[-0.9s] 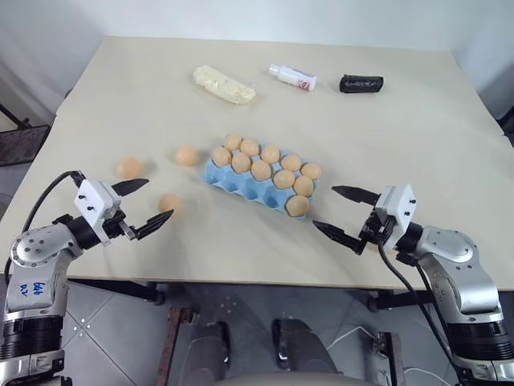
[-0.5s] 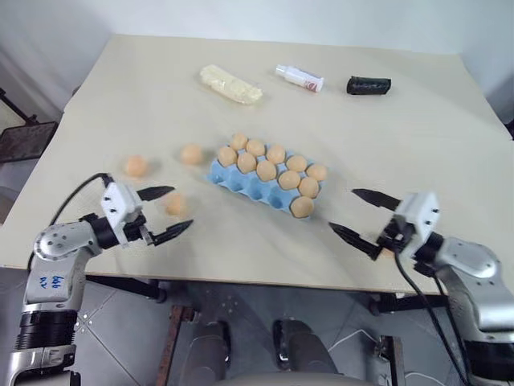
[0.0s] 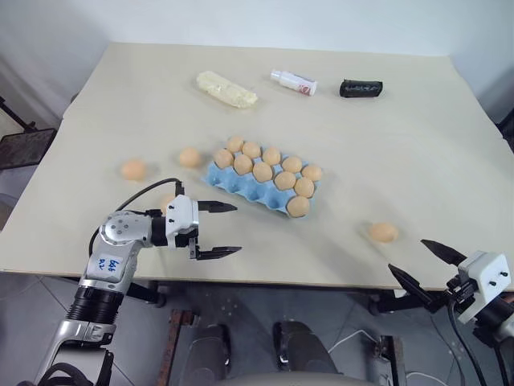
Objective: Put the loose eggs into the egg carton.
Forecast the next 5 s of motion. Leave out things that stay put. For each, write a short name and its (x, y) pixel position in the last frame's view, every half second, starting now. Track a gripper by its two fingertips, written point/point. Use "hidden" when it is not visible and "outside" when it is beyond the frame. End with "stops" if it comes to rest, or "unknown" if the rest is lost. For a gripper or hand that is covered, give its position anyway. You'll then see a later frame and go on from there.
brown egg: (384, 232) (381, 226) (337, 211) (293, 195) (276, 197) (279, 198) (280, 198) stops
brown egg: (170, 205) (169, 205) (170, 206) (170, 207) (171, 207) (174, 205) (181, 203) (218, 189) (262, 182) (260, 187) (263, 187)
brown egg: (190, 158) (188, 158) (188, 157) (189, 156) (189, 155) (193, 155) (194, 155) (200, 153) stops
brown egg: (133, 170) (133, 170) (132, 169) (130, 168) (132, 168) (136, 167) (138, 166) stops
left gripper: (238, 208)/(243, 248) (234, 207)/(239, 247) (212, 204)/(223, 240) (190, 201)/(208, 233) (170, 199)/(192, 228) (147, 199)/(173, 225) (181, 184)/(204, 204) (217, 179)/(235, 193) (259, 168)/(275, 189) (219, 170)/(240, 198) (144, 185)/(175, 203)
right gripper: (420, 240)/(388, 264) (393, 216)/(367, 238) (343, 199)/(322, 221) (293, 182)/(277, 203) (286, 177)/(269, 208) (309, 186)/(294, 224) (311, 193)/(296, 233) (315, 193)/(297, 230) (314, 193)/(294, 229) (313, 191)/(292, 228) (306, 190)/(286, 227)

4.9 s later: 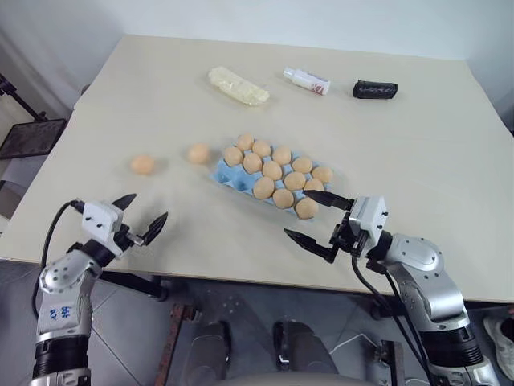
brown egg: (199, 154) (197, 154) (197, 154) (218, 163) (240, 173) (244, 176) stops
brown egg: (142, 164) (141, 165) (142, 164) (144, 164) (145, 163) (147, 163) (148, 162) (146, 163) (146, 164) (203, 150) (217, 162)
left gripper: (137, 194)/(168, 212) (172, 149)/(201, 163) (191, 144)/(215, 154) (215, 153)/(233, 166) (226, 166)/(241, 180) (162, 181)/(188, 191) (99, 196)/(135, 201) (118, 164)/(153, 170) (137, 154)/(166, 160) (201, 139)/(219, 151) (200, 144)/(219, 163)
right gripper: (303, 191)/(284, 228) (319, 186)/(296, 220) (338, 188)/(310, 217) (341, 188)/(313, 216) (341, 187)/(312, 216) (332, 186)/(307, 216) (324, 184)/(301, 217) (322, 184)/(299, 217) (323, 187)/(300, 219) (324, 188)/(300, 220) (327, 188)/(301, 219)

